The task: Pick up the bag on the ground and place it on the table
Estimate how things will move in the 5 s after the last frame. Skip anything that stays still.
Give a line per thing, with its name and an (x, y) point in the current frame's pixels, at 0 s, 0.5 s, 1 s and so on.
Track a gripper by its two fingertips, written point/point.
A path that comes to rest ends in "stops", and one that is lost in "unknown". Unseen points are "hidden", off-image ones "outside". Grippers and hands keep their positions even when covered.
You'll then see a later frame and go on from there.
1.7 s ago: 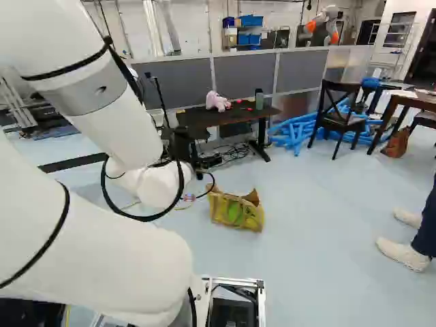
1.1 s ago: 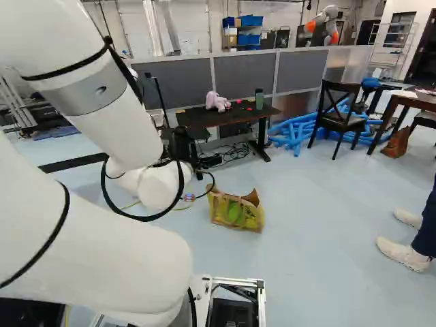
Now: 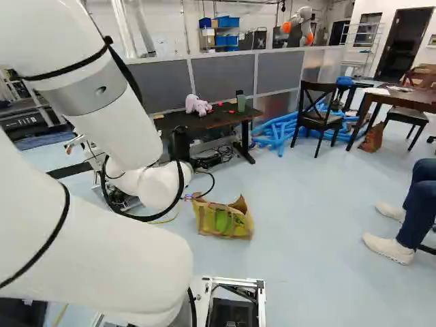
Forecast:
tan and yellow tote bag: (223, 218) (220, 225) (218, 232) (216, 239) stops
black robot gripper: (162, 181)/(191, 174) (162, 181)/(191, 174) (162, 181)/(191, 174) (162, 181)/(191, 174) (162, 177)/(192, 170) (166, 173)/(196, 166) (169, 170)/(198, 162) (172, 171)/(198, 161) (176, 186)/(202, 170) (183, 203)/(208, 185) (185, 215)/(211, 196)

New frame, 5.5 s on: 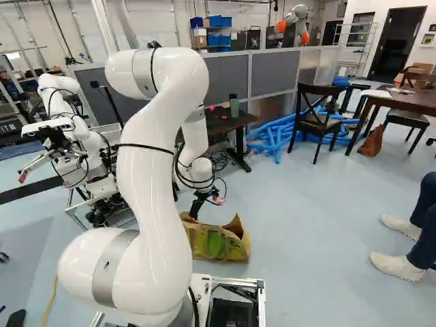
black robot gripper: (193, 219)/(214, 202) (194, 220)/(212, 203) (195, 221)/(210, 205) (196, 222)/(208, 207) (195, 227)/(206, 212) (194, 232)/(206, 217) (196, 239)/(208, 224) (200, 241)/(210, 229) (204, 239)/(209, 234) (206, 238)/(208, 236) (204, 234)/(207, 232)

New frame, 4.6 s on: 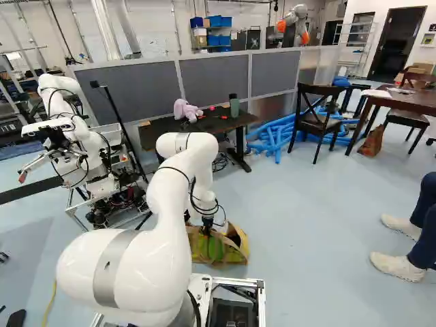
tan and yellow tote bag: (215, 244) (212, 245) (206, 247) (207, 250) (208, 253) (211, 250) (215, 244) (218, 240) (219, 236) (218, 234) (212, 235)
black robot gripper: (206, 236)/(208, 234) (204, 234)/(206, 232) (196, 233)/(198, 231) (195, 234)/(198, 232) (195, 235)/(198, 233) (199, 231)/(202, 229) (202, 224)/(206, 222) (205, 216)/(209, 215) (207, 208)/(211, 207) (206, 204)/(209, 202) (200, 203)/(204, 202)

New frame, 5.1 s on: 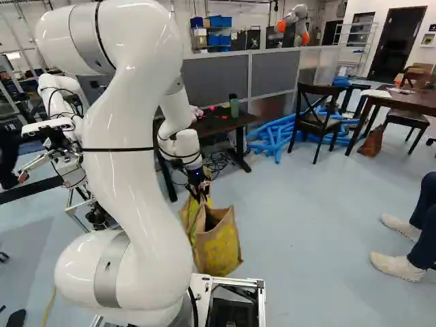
tan and yellow tote bag: (211, 236) (209, 234) (208, 227) (207, 219) (207, 211) (206, 203) (204, 198) (202, 193) (203, 186) (207, 176) (207, 166)
black robot gripper: (198, 203)/(202, 202) (195, 202)/(200, 200) (198, 196)/(203, 195) (199, 188)/(205, 187) (201, 180)/(207, 180) (202, 173)/(208, 172) (200, 166)/(207, 166) (198, 159)/(205, 159) (198, 149)/(205, 149) (200, 139)/(207, 139) (199, 127)/(207, 127)

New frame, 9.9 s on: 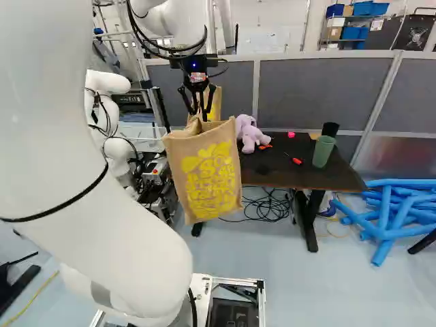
tan and yellow tote bag: (204, 161) (201, 161) (206, 160) (208, 155) (206, 149) (206, 143) (207, 140) (206, 140) (204, 145) (203, 149) (203, 153)
black robot gripper: (197, 121)/(205, 121) (197, 121)/(205, 121) (198, 120)/(206, 120) (200, 116)/(208, 116) (198, 112)/(205, 112) (196, 108)/(203, 108) (197, 106)/(204, 106) (196, 107)/(203, 107) (195, 113)/(202, 112) (193, 117)/(204, 116) (190, 120)/(207, 118)

